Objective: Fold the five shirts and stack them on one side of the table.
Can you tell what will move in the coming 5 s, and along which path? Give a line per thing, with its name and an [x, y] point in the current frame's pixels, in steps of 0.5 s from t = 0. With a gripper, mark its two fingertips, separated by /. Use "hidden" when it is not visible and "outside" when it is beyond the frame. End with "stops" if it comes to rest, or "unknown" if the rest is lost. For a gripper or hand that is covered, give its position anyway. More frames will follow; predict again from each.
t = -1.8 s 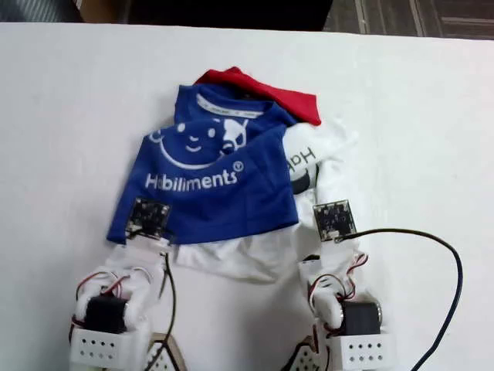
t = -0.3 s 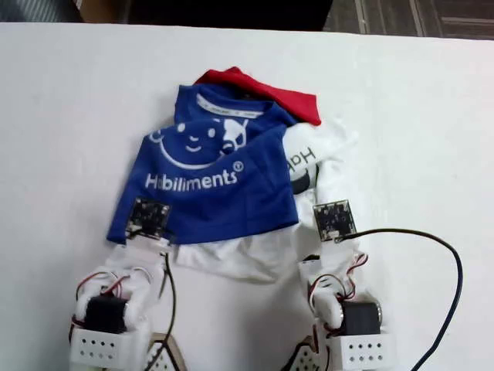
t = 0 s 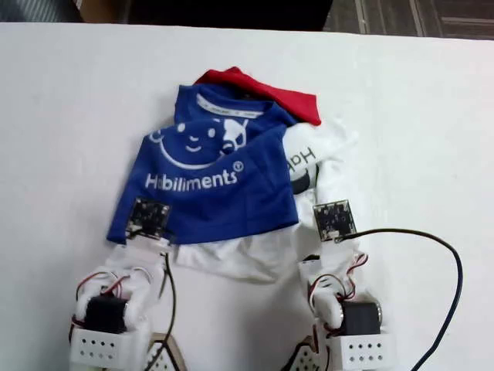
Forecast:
royal blue shirt: [211, 172] [211, 172] [211, 172] [211, 172] [211, 172] [211, 172] [211, 172] [211, 172] [209, 167] [115, 155] [29, 161]
white shirt: [276, 207] [276, 207] [276, 207] [276, 207] [276, 207] [276, 207] [276, 207] [276, 207] [274, 206] [177, 211] [75, 221]
dark gray shirt: [230, 134] [230, 134] [230, 134] [230, 134] [230, 134] [230, 134] [230, 134] [230, 134] [230, 134] [223, 136] [210, 139]
left gripper: [144, 230]/[150, 232] [138, 205]/[151, 207] [128, 180]/[145, 186] [138, 159]/[156, 184] [164, 153]/[183, 190] [191, 156]/[211, 193] [199, 162]/[217, 190] [216, 174]/[226, 187] [208, 176]/[215, 182] [80, 167]/[82, 174] outside
right gripper: [327, 237]/[334, 235] [327, 237]/[334, 235] [327, 237]/[334, 235] [326, 237]/[333, 235] [338, 229]/[350, 228] [359, 217]/[379, 216] [364, 207]/[390, 199] [366, 214]/[392, 195] [366, 218]/[391, 193] [351, 220]/[375, 191] [325, 218]/[345, 187]

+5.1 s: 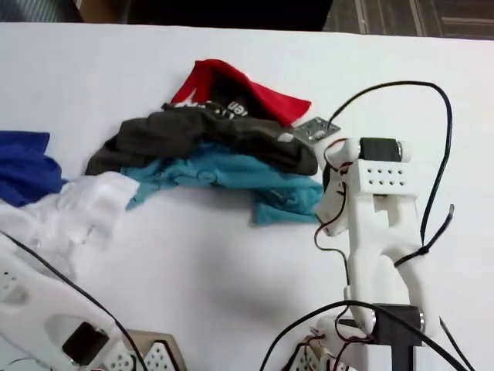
dark gray shirt: [207, 139] [207, 139] [207, 139] [196, 147] [42, 144] [36, 151] [37, 153] stops
teal shirt: [221, 175] [221, 175] [221, 175] [221, 175] [221, 175] [221, 175] [221, 175] [221, 175] [218, 179] [172, 182] [137, 180]
left gripper: outside [0, 116]/[35, 128] [158, 135]/[178, 162] [117, 142]/[125, 148] outside outside outside outside [160, 168]/[175, 190] [72, 159]/[80, 167] outside
right gripper: [320, 218]/[338, 185] [318, 216]/[338, 184] [318, 218]/[338, 185] [316, 229]/[333, 196] [315, 224]/[332, 193] stops

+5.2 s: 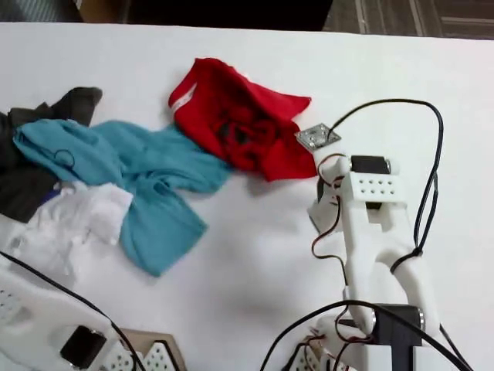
white shirt: [57, 229] [57, 229] [57, 229] [57, 229] [40, 243] [22, 258] [12, 267] stops
teal shirt: [134, 179] [134, 179] [134, 179] [133, 181] [90, 192] [47, 203] [22, 210] stops
left gripper: outside [0, 135]/[35, 139] [133, 166]/[158, 196] [144, 196]/[154, 207] outside outside outside [39, 175]/[70, 190] [78, 202]/[126, 216] [86, 224]/[134, 236] [86, 221]/[133, 232]
right gripper: [313, 221]/[330, 190] [313, 223]/[330, 192] [310, 233]/[326, 204] [308, 246]/[322, 216] [308, 246]/[322, 216] [308, 246]/[322, 216] [308, 245]/[322, 216] [291, 202]/[304, 172] [271, 151]/[284, 122] [279, 136]/[288, 121] [281, 125]/[287, 119]

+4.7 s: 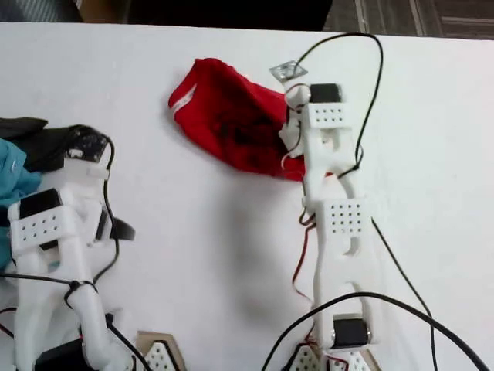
red shirt: [243, 122] [247, 124] [232, 144] [231, 156] [230, 169] [230, 169] [230, 169] [227, 163] [224, 158] [206, 162] [179, 170]
left gripper: [86, 224]/[134, 236] [85, 220]/[132, 230] [74, 216]/[118, 221] [119, 214]/[156, 233] [164, 213]/[193, 246] [225, 224]/[240, 264] [242, 238]/[251, 262] [234, 233]/[240, 245] [211, 220]/[217, 228] [164, 210]/[171, 217] [100, 200]/[108, 205]
right gripper: [289, 136]/[294, 130] [276, 117]/[283, 112] [228, 151]/[235, 146] [259, 160]/[268, 143] [289, 169]/[301, 139] [289, 172]/[299, 142] [290, 176]/[298, 147] [290, 178]/[298, 148] [290, 177]/[299, 147] [281, 181]/[291, 152] [266, 190]/[276, 160]

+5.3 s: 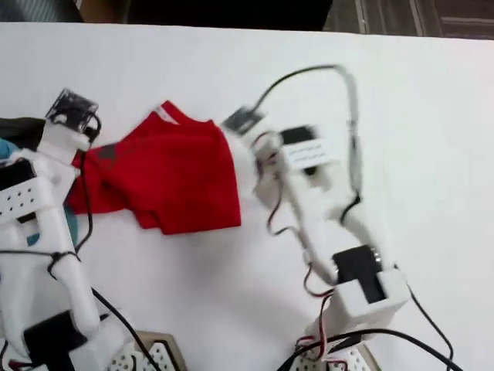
red shirt: [162, 175] [158, 175] [154, 175] [169, 168] [184, 162] [224, 175] [228, 179] [216, 161] [194, 136] [181, 142] [188, 158]
left gripper: [62, 193]/[69, 198] [53, 196]/[61, 199] [45, 198]/[52, 201] [76, 196]/[83, 201] [107, 195]/[114, 200] [153, 199]/[161, 206] [178, 227]/[186, 236] [144, 178]/[152, 184] [125, 114]/[133, 121] [103, 124]/[111, 131] [136, 151]/[144, 158]
right gripper: [258, 195]/[267, 165] [230, 203]/[238, 173] [202, 210]/[208, 181] [240, 176]/[245, 159] [278, 142]/[283, 137] [349, 130]/[354, 124] [347, 121]/[352, 115] [347, 112]/[352, 107] [349, 103]/[354, 97] [337, 102]/[341, 96] [320, 119]/[324, 114]

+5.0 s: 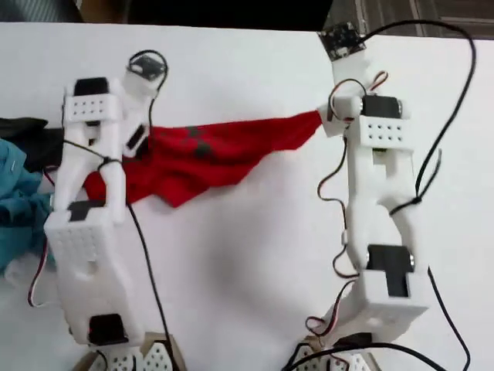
left gripper: [136, 151]/[144, 158] [147, 124]/[171, 149] [167, 184]/[189, 217] [179, 189]/[187, 196] [142, 165]/[150, 172] [110, 196]/[117, 203] [126, 194]/[134, 201] [134, 152]/[146, 161] [125, 131]/[147, 146] [125, 125]/[148, 140] [138, 119]/[154, 129]
right gripper: [320, 119]/[324, 114] [319, 119]/[323, 114] [319, 119]/[323, 114] [318, 118]/[323, 113] [317, 117]/[322, 112] [314, 107]/[319, 102] [311, 110]/[316, 105] [304, 121]/[308, 116] stops

